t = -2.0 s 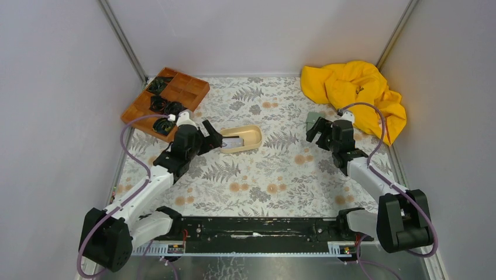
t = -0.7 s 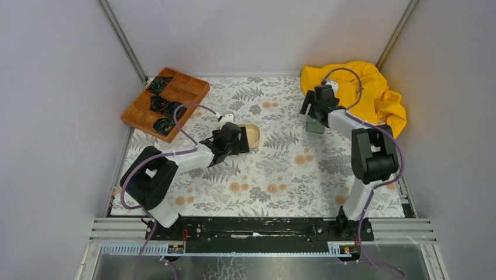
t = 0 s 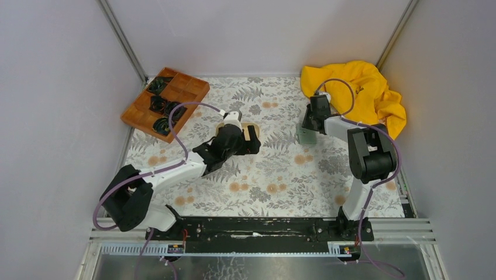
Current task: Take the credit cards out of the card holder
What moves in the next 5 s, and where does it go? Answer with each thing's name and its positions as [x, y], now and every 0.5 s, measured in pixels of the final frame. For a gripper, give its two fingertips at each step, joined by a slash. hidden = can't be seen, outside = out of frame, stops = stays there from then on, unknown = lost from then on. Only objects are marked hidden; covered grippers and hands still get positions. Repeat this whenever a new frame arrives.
green card holder: [306, 134] [290, 158] [285, 172] [286, 172] [285, 172] [284, 173] [281, 174] stops
robot's left gripper: [241, 143]/[259, 143] [240, 147]/[256, 147] [274, 169]/[274, 169] [268, 161]/[278, 165] [284, 142]/[284, 142] [281, 159]/[281, 159] [269, 169]/[269, 169] [267, 181]/[267, 181] [264, 177]/[270, 178] [269, 178]/[269, 178] [272, 178]/[272, 178]
robot's right gripper: [304, 125]/[308, 126] [287, 160]/[292, 160] [294, 165]/[297, 165] [287, 169]/[302, 169] [293, 184]/[293, 184] [289, 185]/[289, 185] [294, 176]/[294, 176] [286, 160]/[286, 160] [279, 147]/[286, 147] [280, 167]/[292, 164] [279, 174]/[290, 170]

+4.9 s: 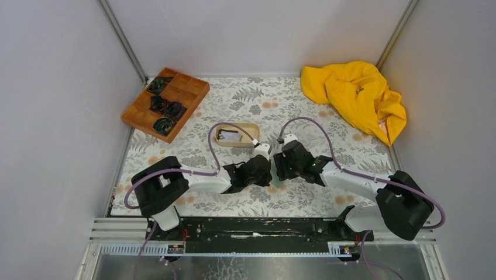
green card holder: [277, 172] [278, 170] [278, 171] [280, 170] [284, 176] [282, 177] [278, 179] [281, 178] [286, 177] [288, 178] [290, 178]
robot's left gripper: [272, 178]/[272, 178] [267, 181]/[267, 181] [268, 182]/[268, 182] [274, 171]/[276, 171] [280, 177]/[280, 177] [283, 175]/[283, 175] [266, 163]/[276, 165] [268, 178]/[272, 180] [281, 174]/[284, 175] [288, 177]/[291, 178] [293, 177]/[296, 178]
robot's right gripper: [278, 173]/[289, 169] [283, 169]/[283, 169] [286, 171]/[286, 171] [286, 170]/[286, 170] [288, 175]/[288, 175] [287, 171]/[287, 171] [280, 160]/[280, 160] [289, 162]/[289, 162] [304, 168]/[304, 168] [305, 169]/[312, 171] [311, 165]/[321, 167]

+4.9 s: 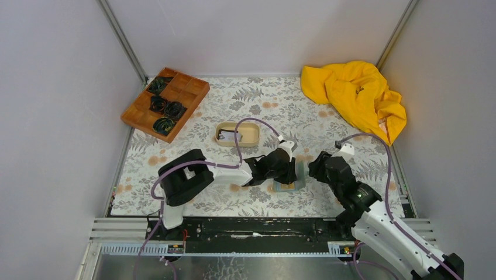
green card holder: [290, 178] [292, 178] [287, 179] [283, 181] [280, 180] [279, 180] stops
gold credit card: [286, 179] [288, 180] [283, 180] [278, 181] [274, 182] [273, 182] [272, 182] [272, 182] [267, 181] [268, 180] [271, 179]
robot's left gripper: [293, 177]/[296, 178] [296, 176]/[299, 178] [284, 179]/[288, 180] [283, 180]/[287, 180] [273, 182]/[273, 182] [270, 185]/[270, 185] [272, 183]/[272, 183] [271, 184]/[271, 184] [262, 185]/[262, 185] [259, 186]/[259, 186] [265, 185]/[265, 185]
robot's right gripper: [310, 164]/[320, 167] [307, 169]/[307, 169] [304, 178]/[304, 178] [300, 177]/[300, 177] [297, 177]/[297, 177] [294, 177]/[294, 177] [281, 177]/[286, 176] [275, 180]/[280, 179] [271, 180]/[274, 180] stops

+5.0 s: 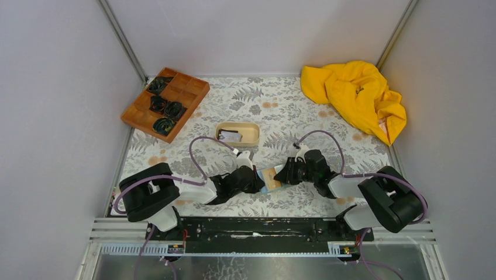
green card holder: [276, 179] [277, 176] [278, 171] [278, 170] [282, 171] [289, 174] [291, 175] [284, 172] stops
gold credit card: [271, 179] [274, 176] [277, 173] [278, 173] [282, 173] [286, 174] [293, 174] [298, 165] [285, 153] [269, 163] [265, 169]
robot's left gripper: [265, 184]/[265, 184] [267, 184]/[267, 184] [272, 181]/[272, 181] [273, 181]/[273, 181] [275, 180]/[275, 180] [277, 177]/[277, 177] [275, 175]/[275, 175] [267, 173]/[267, 173] [259, 157]/[266, 158] [238, 142]/[248, 142] [253, 148]/[258, 151]
robot's right gripper: [274, 177]/[275, 177] [276, 176]/[277, 176] [275, 172]/[277, 171] [275, 172]/[275, 172] [283, 172]/[283, 172] [292, 174]/[292, 174] [297, 173]/[297, 173] [304, 165]/[304, 165] [291, 151]/[291, 151] [274, 162]/[274, 162] [268, 169]/[268, 169]

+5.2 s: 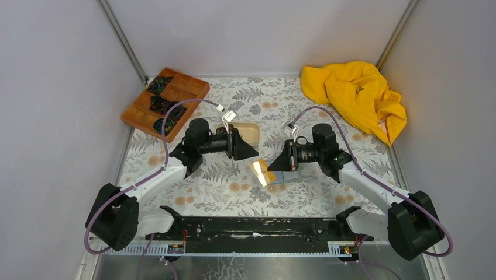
gold credit card: [263, 172] [263, 172] [261, 168] [250, 149] [230, 127] [230, 133] stops
robot's left gripper: [256, 150]/[259, 153] [258, 160]/[259, 161] [259, 162]/[259, 162] [247, 138]/[247, 138] [226, 120]/[226, 120] [223, 125]/[223, 125] [207, 132]/[216, 127] [226, 126]/[233, 124] [261, 166]/[261, 166] [267, 171]/[267, 171] [273, 169]/[273, 169]
robot's right gripper: [268, 169]/[268, 169] [267, 167]/[267, 167] [267, 169]/[268, 169] [272, 160]/[274, 159] [273, 166]/[275, 165] [273, 167]/[275, 166] [273, 168]/[275, 167] [277, 166]/[280, 165] [290, 170]/[290, 170] stops

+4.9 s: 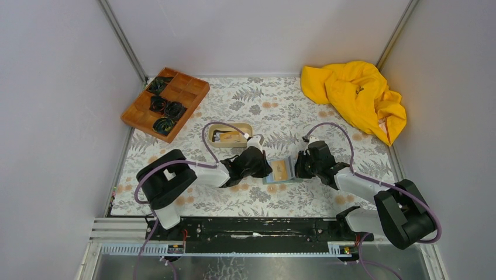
gold credit card: [280, 170] [280, 170] [280, 170] [279, 170] [281, 170] [284, 169] [287, 169] [288, 169] [289, 169] [290, 168] [293, 165]
robot's right gripper: [292, 172]/[292, 172] [303, 159]/[305, 159] [283, 170]/[289, 171] [280, 172]/[284, 172] [283, 172]/[283, 172] [287, 171]/[287, 171] [287, 171]/[289, 171] [289, 170]/[290, 170] [290, 170]/[292, 170] [291, 170]/[291, 170] [296, 165]/[296, 165]

